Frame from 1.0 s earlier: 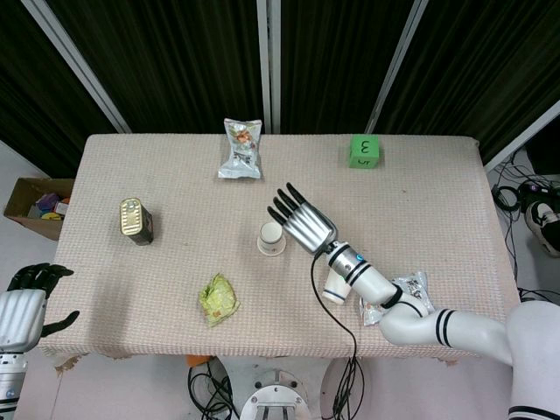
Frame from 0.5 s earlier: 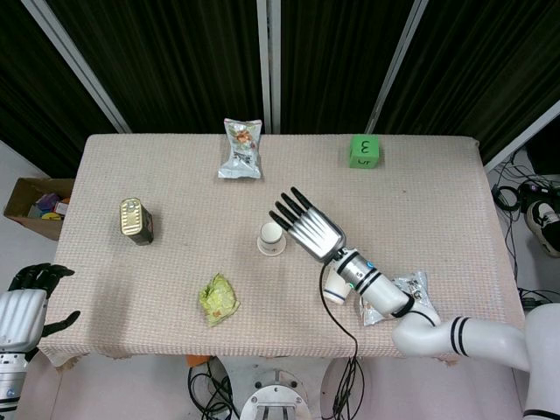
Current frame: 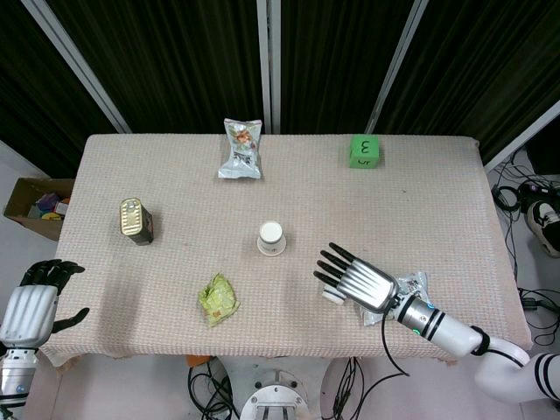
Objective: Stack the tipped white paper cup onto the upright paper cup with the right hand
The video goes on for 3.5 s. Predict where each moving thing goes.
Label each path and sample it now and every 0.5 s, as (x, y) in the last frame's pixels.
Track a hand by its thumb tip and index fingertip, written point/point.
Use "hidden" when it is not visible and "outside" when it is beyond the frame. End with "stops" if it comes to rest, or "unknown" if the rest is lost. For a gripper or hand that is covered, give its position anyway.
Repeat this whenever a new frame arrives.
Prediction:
white paper cup: (337, 285) (336, 286) (333, 284) (300, 254) (271, 228) (267, 227) (270, 231) (271, 235)
left robot hand: (87, 310)/(84, 270) (82, 314)/(77, 275) (79, 315)/(73, 276) stops
right robot hand: (343, 275)/(330, 244) (338, 282)/(322, 253) (334, 286)/(313, 246) (301, 267)/(289, 222) (269, 240)/(267, 211) (264, 235)/(263, 209) (270, 239)/(268, 201) (278, 245)/(277, 190)

